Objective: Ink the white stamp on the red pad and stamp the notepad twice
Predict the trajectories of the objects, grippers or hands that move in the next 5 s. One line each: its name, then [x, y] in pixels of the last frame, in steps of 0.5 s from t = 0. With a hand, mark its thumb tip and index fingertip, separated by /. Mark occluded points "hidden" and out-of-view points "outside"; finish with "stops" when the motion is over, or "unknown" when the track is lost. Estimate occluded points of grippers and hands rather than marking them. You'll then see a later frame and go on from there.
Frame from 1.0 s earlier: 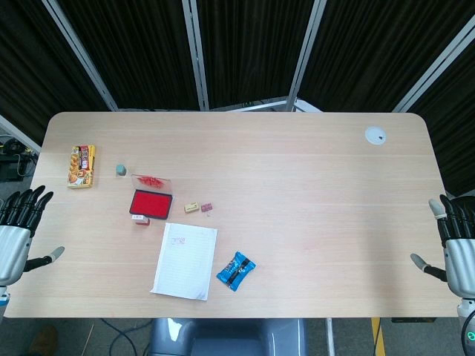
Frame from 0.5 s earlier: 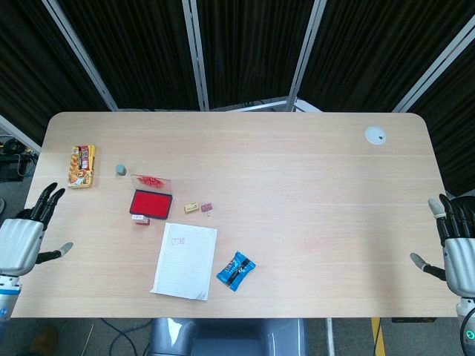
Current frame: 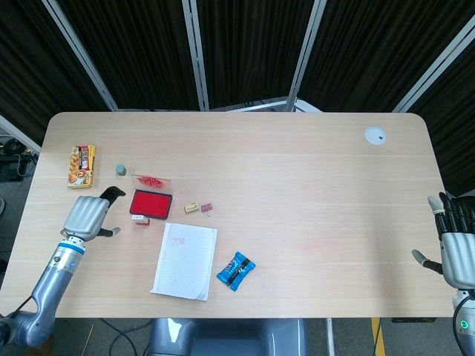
white stamp with red base: [141, 220] [141, 220] [141, 220] [141, 220] [141, 220] [142, 220] [139, 209] [144, 200] [146, 202] [147, 203] [150, 204]
left robot hand: [119, 229]/[124, 194] [133, 225]/[137, 202] [137, 225]/[141, 206] [140, 223]/[142, 211] [140, 222]/[141, 213] [141, 222]/[142, 213] [140, 212]/[139, 202] [145, 203]/[145, 194] [148, 205]/[148, 196] [149, 206]/[148, 197] [152, 207]/[152, 198]
right robot hand: [414, 251]/[430, 198] [423, 251]/[442, 198] [426, 252]/[446, 199] stops

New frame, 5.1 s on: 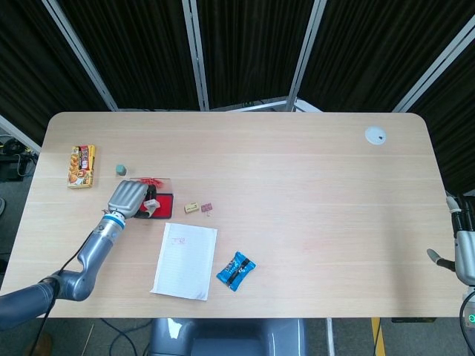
white stamp with red base: [151, 204] [174, 229] [184, 255] [182, 259] [181, 260] [181, 260] [179, 255] [165, 238] [144, 235] [146, 238] [146, 240]
left robot hand: [153, 208]/[153, 199] [173, 232]/[175, 222] [184, 259]/[187, 251] [183, 262]/[186, 254] [182, 264]/[185, 256] [182, 264]/[185, 256] [179, 259]/[182, 251] [164, 242]/[166, 233] [143, 239]/[145, 230] [145, 240]/[149, 230] [143, 241]/[150, 227]

